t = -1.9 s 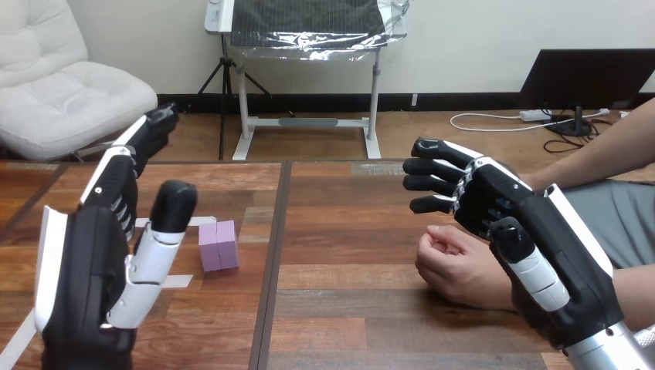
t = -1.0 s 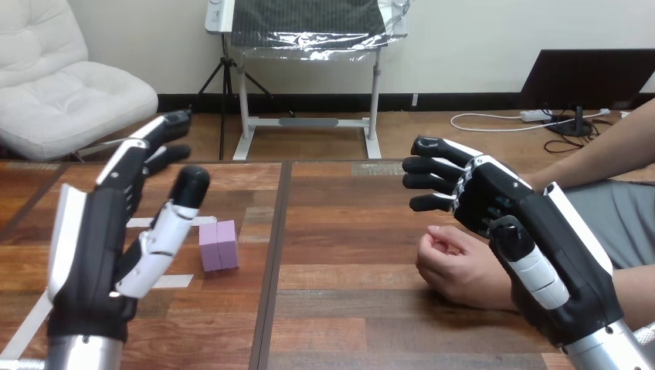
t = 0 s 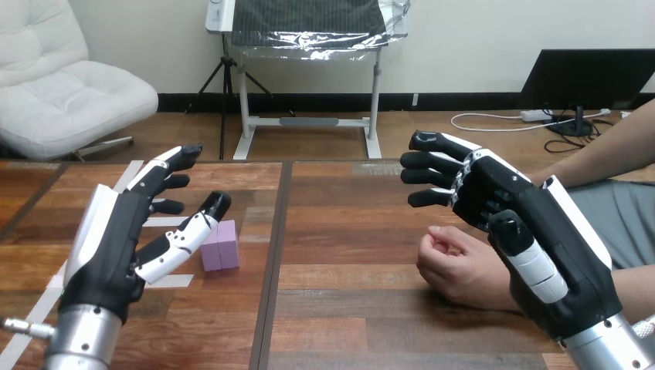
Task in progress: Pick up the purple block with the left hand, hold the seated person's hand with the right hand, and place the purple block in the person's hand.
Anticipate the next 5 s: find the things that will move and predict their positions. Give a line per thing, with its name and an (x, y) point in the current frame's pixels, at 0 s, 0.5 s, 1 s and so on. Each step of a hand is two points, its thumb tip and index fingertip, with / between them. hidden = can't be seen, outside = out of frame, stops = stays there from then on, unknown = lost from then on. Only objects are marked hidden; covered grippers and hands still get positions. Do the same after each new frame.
left robot hand: (222, 196)/(200, 148) (224, 204)/(202, 159) (227, 212)/(204, 169) (230, 219)/(207, 179) (236, 225)/(213, 187) (243, 235)/(218, 191) (246, 245)/(220, 195) (246, 253)/(221, 200) (246, 261)/(222, 204) (244, 267)/(220, 213) (241, 273)/(217, 219)

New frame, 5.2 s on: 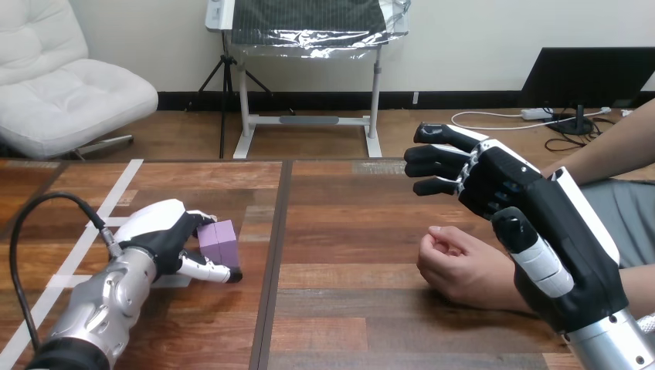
purple block: (218, 245) (219, 245) (220, 246) (222, 247) (224, 248) (224, 248) (224, 248) (225, 246) (226, 246) (227, 246) (234, 246)
right robot hand: (505, 215)/(417, 133) (510, 212)/(423, 131) (514, 211)/(428, 128) (514, 210)/(427, 128) (513, 210)/(426, 128) (511, 211)/(426, 129) (511, 211)/(426, 129) (511, 211)/(426, 129) (509, 211)/(424, 130) (504, 213)/(422, 133) (487, 220)/(417, 140)

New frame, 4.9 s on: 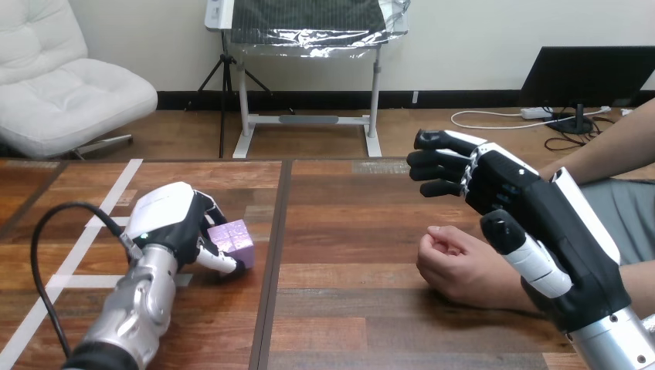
purple block: (231, 245) (243, 246) (247, 264) (245, 287) (241, 302) (239, 298) (235, 269) (228, 223) (226, 203) stops
left robot hand: (243, 268)/(226, 224) (255, 270)/(235, 225) (260, 289)/(239, 242) (259, 313)/(236, 267) (257, 328)/(230, 281) (260, 324)/(227, 276) (258, 295)/(218, 247) (255, 252)/(208, 199) (255, 232)/(205, 176) stops
right robot hand: (491, 218)/(418, 138) (472, 227)/(416, 150) (447, 250)/(416, 172) (441, 269)/(421, 196) (447, 289)/(432, 218) (456, 294)/(447, 227) (471, 278)/(465, 210) (489, 233)/(485, 155) (499, 203)/(499, 113) (496, 210)/(499, 122) (488, 232)/(495, 151)

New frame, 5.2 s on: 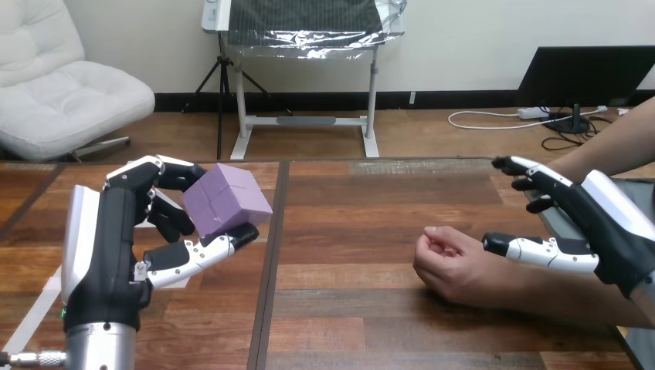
purple block: (227, 202) (224, 200) (224, 200) (225, 200) (220, 200) (218, 201) (218, 202) (217, 202) (212, 201) stops
left robot hand: (256, 231)/(206, 174) (253, 228)/(202, 172) (254, 229)/(202, 173) (255, 229)/(203, 173) (250, 228)/(198, 173) (247, 229)/(195, 173) (246, 231)/(195, 174) (246, 232)/(194, 175) (242, 231)/(189, 174) (239, 229)/(186, 172) (238, 227)/(185, 170)
right robot hand: (485, 241)/(493, 163) (483, 250)/(492, 173) (480, 257)/(491, 181) (484, 280)/(492, 198) (491, 295)/(494, 214) (499, 303)/(496, 221) (508, 311)/(500, 227) (516, 318)/(504, 234) (524, 329)/(505, 242) (528, 335)/(506, 250) (528, 339)/(508, 254)

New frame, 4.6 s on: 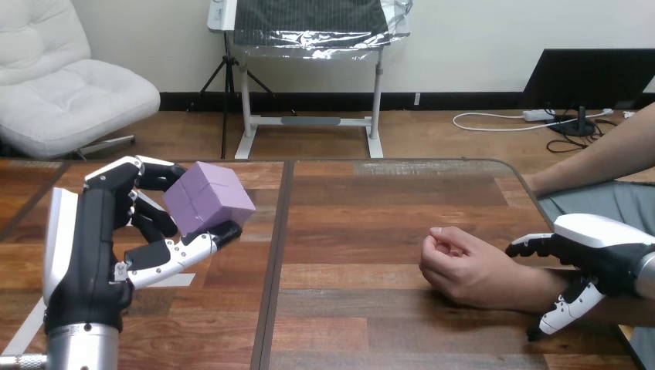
purple block: (209, 200) (209, 198) (208, 197) (207, 196) (203, 191) (202, 191) (201, 191) (200, 191) (205, 186) (210, 181) (220, 177)
left robot hand: (238, 229)/(186, 172) (238, 227)/(185, 170) (237, 225)/(184, 169) (236, 224)/(182, 168) (233, 220)/(178, 163) (232, 219)/(177, 163) (231, 219)/(175, 163) (230, 219)/(174, 164) (235, 213)/(180, 159) (239, 208)/(186, 154) (247, 204)/(197, 152)
right robot hand: (529, 336)/(507, 251) (528, 339)/(509, 254) (527, 341)/(512, 259) (523, 343)/(514, 261) (526, 342)/(516, 262) (529, 342)/(518, 262) (533, 342)/(520, 263) (536, 342)/(522, 264) (536, 340)/(522, 262) (535, 338)/(523, 261) (533, 331)/(522, 255)
person's hand: (432, 230)/(443, 248) (432, 230)/(443, 248) (433, 230)/(443, 248) (433, 230)/(443, 248) (431, 230)/(442, 248) (431, 231)/(442, 249) (431, 231)/(441, 250) (431, 232)/(441, 250) (429, 232)/(440, 251) (428, 233)/(439, 252) (426, 227)/(430, 249)

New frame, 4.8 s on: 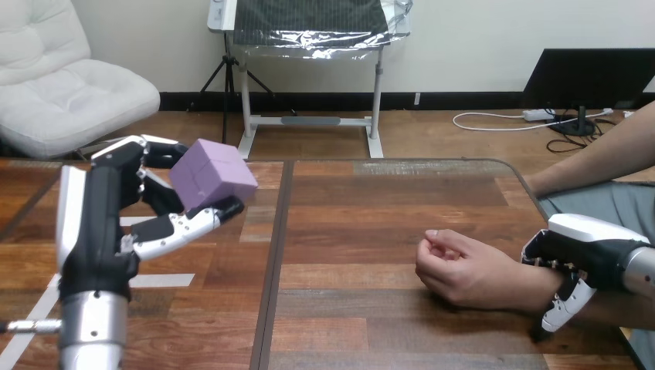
purple block: (213, 178) (230, 177) (248, 176) (265, 175) (280, 178) (300, 181) (322, 182) (342, 186) (362, 192) (362, 197) (363, 198)
left robot hand: (242, 204)/(189, 151) (256, 203)/(209, 153) (271, 201)/(228, 154) (285, 200)/(247, 156) (299, 199)/(261, 159) (318, 201)/(281, 161) (339, 203)/(304, 163) (359, 209)/(326, 168) (379, 216)/(348, 174) (382, 217)/(352, 176) (383, 218)/(353, 176)
right robot hand: (535, 336)/(523, 260) (529, 323)/(520, 248) (524, 310)/(517, 236) (517, 297)/(513, 223) (508, 285)/(505, 208) (498, 280)/(494, 203) (488, 276)/(483, 200) (479, 272)/(474, 196) (471, 268)/(466, 192) stops
person's hand: (427, 233)/(438, 252) (425, 219)/(417, 244) (422, 205)/(396, 236) (419, 190)/(376, 230) (414, 171)/(359, 235) (404, 161)/(345, 240) (392, 157)/(333, 241) (379, 157)/(335, 238) (364, 158)/(340, 235) (358, 166)/(344, 236) (361, 164)/(345, 235)

